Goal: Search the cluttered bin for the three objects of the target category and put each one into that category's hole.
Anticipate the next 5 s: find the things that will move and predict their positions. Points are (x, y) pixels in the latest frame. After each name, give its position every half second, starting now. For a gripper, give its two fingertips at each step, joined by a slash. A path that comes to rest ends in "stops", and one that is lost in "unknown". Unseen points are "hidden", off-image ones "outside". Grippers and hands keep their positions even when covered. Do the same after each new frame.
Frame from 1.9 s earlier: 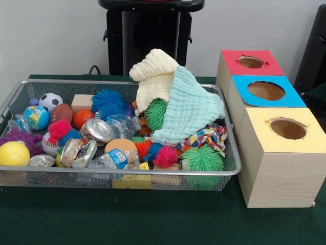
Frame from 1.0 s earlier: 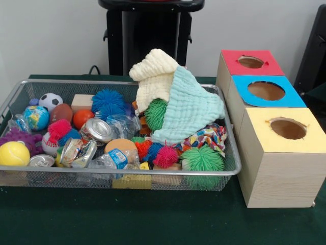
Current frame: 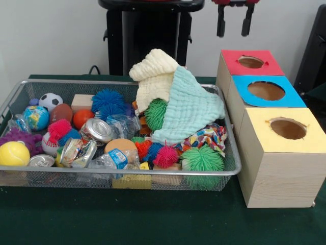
gripper: (239, 36)/(222, 37) (237, 52)/(220, 53) (224, 56)/(208, 57) (225, 63)/(208, 64) (229, 74)/(212, 75) (218, 91)/(200, 91) (212, 99)/(194, 99) (200, 93)/(181, 92) (173, 72)/(152, 69) (120, 46)/(99, 42) (89, 43)/(71, 38)

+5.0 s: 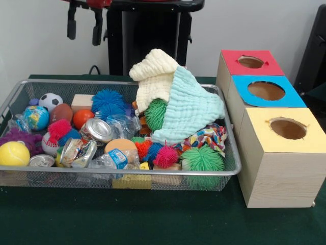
gripper: (89, 43)/(71, 38) (95, 50)/(78, 46) (102, 57)/(84, 54) (126, 62)/(108, 60) (168, 71)/(150, 71) (196, 80)/(178, 80) (198, 84)/(180, 84) (187, 91)/(169, 89) (177, 98)/(159, 96) (178, 105)/(161, 103) (178, 108)/(162, 106)

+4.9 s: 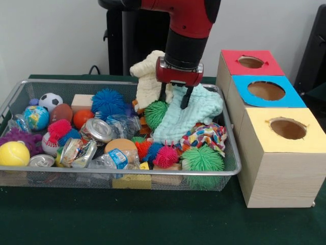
mint green cloth: (186, 110) (186, 110) (185, 111) (182, 111) (173, 113) (160, 115) (142, 118) (115, 113) (71, 96) (65, 94) (67, 93)
cream cloth: (154, 80) (153, 81) (154, 81) (151, 81) (142, 86) (118, 92) (103, 95) (86, 91) (50, 73) (45, 71) (47, 70)
green spiky ball: (158, 115) (158, 115) (158, 115) (155, 117) (143, 119) (126, 124) (108, 122) (79, 106) (41, 79) (36, 76) (39, 75)
crushed clear plastic bottle: (123, 126) (123, 126) (123, 126) (123, 126) (119, 127) (110, 130) (104, 133) (106, 133) (110, 130) stops
crushed silver can: (97, 131) (97, 131) (97, 131) (97, 131) (96, 132) (91, 134) (81, 133) hidden (96, 132) stops
gripper: (178, 107)/(162, 105) (178, 108)/(162, 107) (170, 108)/(167, 108) (166, 109)/(165, 108) (154, 108)/(153, 108) (131, 114)/(129, 114) (110, 110)/(109, 110) (89, 96)/(87, 95) (56, 72)/(55, 71) (44, 66)/(42, 66) (51, 67)/(50, 67)

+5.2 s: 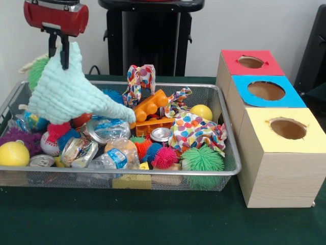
mint green cloth: (71, 93) (87, 94) (99, 102) (112, 126) stops
cream cloth: (51, 70) (67, 72) (78, 79) (80, 101) stops
green spiky ball: (43, 76) (61, 77) (74, 88) (84, 127) stops
gripper: (55, 67)/(54, 67) (74, 68)/(73, 68) (84, 69)/(83, 69) (95, 71)/(75, 68) (99, 69)/(78, 66) (115, 65)/(93, 62) (166, 64)/(145, 62) (200, 71)/(182, 69) (204, 86)/(188, 84) (193, 91)/(178, 89) (185, 93)/(170, 90)

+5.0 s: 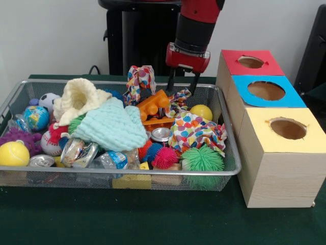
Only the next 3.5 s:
orange toy brick: (150, 106) (151, 107) (153, 109) (154, 112) (154, 112) (151, 111) (154, 115) (155, 115)
gripper: (185, 93)/(170, 90) (182, 100)/(166, 96) (179, 108)/(164, 105) (169, 111)/(166, 110) (166, 110)/(166, 110) (166, 98)/(166, 98) (167, 82)/(167, 82) (160, 79)/(160, 79)

